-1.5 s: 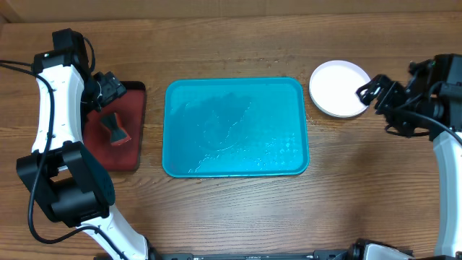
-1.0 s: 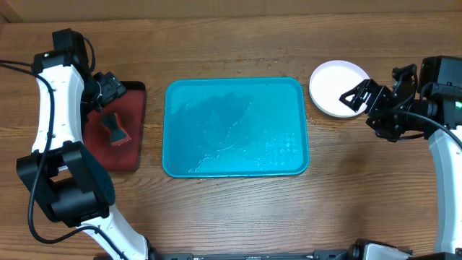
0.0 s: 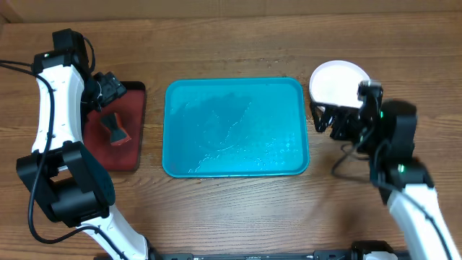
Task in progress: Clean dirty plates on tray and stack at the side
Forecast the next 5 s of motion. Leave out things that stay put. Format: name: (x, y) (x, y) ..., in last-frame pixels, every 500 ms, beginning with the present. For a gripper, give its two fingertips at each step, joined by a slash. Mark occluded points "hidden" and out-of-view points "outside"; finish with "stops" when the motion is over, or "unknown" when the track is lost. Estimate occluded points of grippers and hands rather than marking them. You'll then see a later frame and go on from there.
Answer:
robot's left gripper: (90, 119)/(119, 97) (90, 119)/(119, 97) (90, 119)/(119, 97) (90, 119)/(119, 97) (90, 119)/(119, 97) (90, 119)/(119, 97) (90, 119)/(119, 97) (90, 119)/(119, 97) (90, 122)/(120, 101) (92, 126)/(123, 104) (117, 114)/(154, 105)
robot's right gripper: (311, 107)/(338, 110) (313, 149)/(340, 141) (330, 145)/(362, 143) (341, 144)/(375, 146) stops

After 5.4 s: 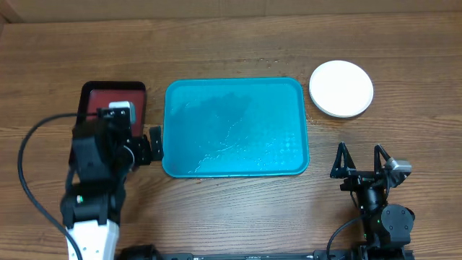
robot's left gripper: (119, 131)/(158, 129) (126, 139)/(165, 141) (124, 144)/(164, 147) (113, 157)/(151, 150) stops

